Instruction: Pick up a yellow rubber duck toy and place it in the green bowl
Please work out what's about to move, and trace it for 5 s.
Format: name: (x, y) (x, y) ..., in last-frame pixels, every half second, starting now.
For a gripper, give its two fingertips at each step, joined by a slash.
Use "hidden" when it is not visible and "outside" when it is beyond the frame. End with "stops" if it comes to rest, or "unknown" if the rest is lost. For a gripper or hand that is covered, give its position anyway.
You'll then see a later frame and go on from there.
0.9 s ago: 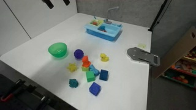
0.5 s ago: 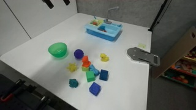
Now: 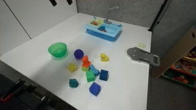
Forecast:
yellow rubber duck: (104, 57) (104, 57) (104, 57) (104, 57) (104, 57) (104, 57) (104, 57) (104, 57) (104, 57) (104, 57) (101, 49)
gripper: (71, 5)/(56, 6) (80, 10)/(67, 8) (92, 23)/(81, 19) (103, 36)/(93, 32) (109, 46)/(100, 40) (109, 47)/(100, 42) (108, 55)/(100, 50) (107, 56)/(99, 51) (106, 58)/(99, 53) (105, 58)/(101, 56) (102, 50)/(98, 48)

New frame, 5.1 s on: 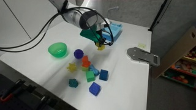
yellow rubber duck: (100, 46) (89, 36) (78, 33) (77, 34) (65, 35) (62, 41) (59, 48) (57, 52) (56, 53) stops
gripper: (100, 47)/(96, 45) (89, 36)/(85, 35) (78, 33)/(73, 31) (78, 34)/(73, 33) (65, 34)/(60, 33) (60, 41)/(55, 40) (58, 47)/(53, 47) (59, 40)/(48, 40) (59, 26)/(48, 25) (60, 13)/(49, 12) outside

